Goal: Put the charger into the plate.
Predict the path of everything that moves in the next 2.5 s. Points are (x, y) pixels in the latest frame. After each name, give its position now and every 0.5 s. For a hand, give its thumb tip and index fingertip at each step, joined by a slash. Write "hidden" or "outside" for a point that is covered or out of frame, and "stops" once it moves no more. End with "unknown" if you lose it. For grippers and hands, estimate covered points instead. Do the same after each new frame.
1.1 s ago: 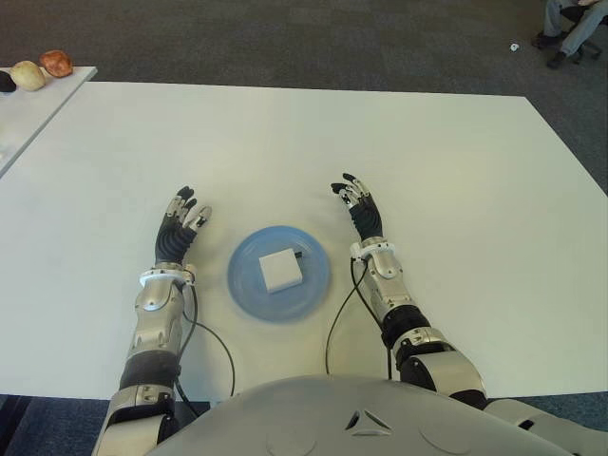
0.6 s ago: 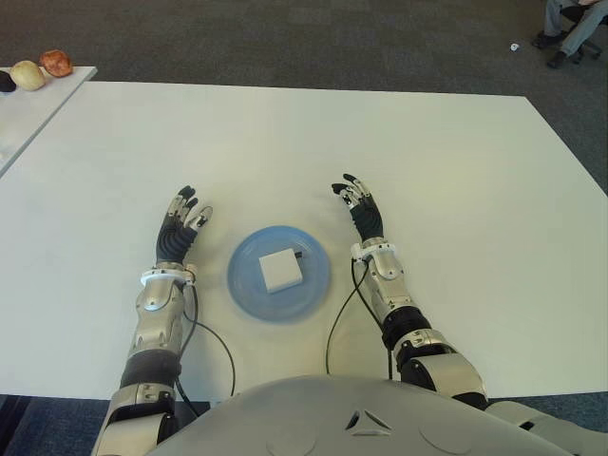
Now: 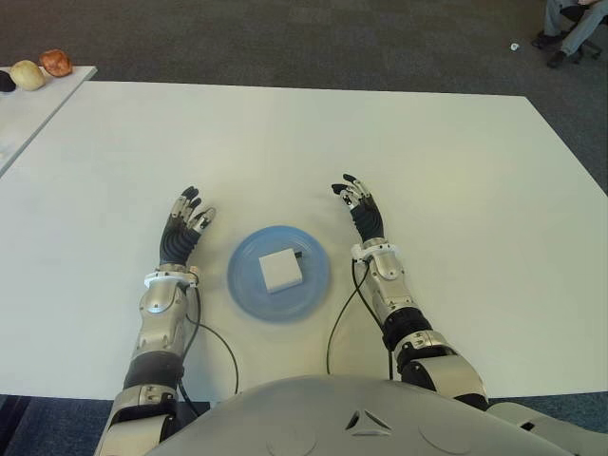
right robot hand: (342, 191)/(333, 186) (342, 192)/(333, 186) (348, 191)/(345, 179) (366, 190)/(372, 183) stops

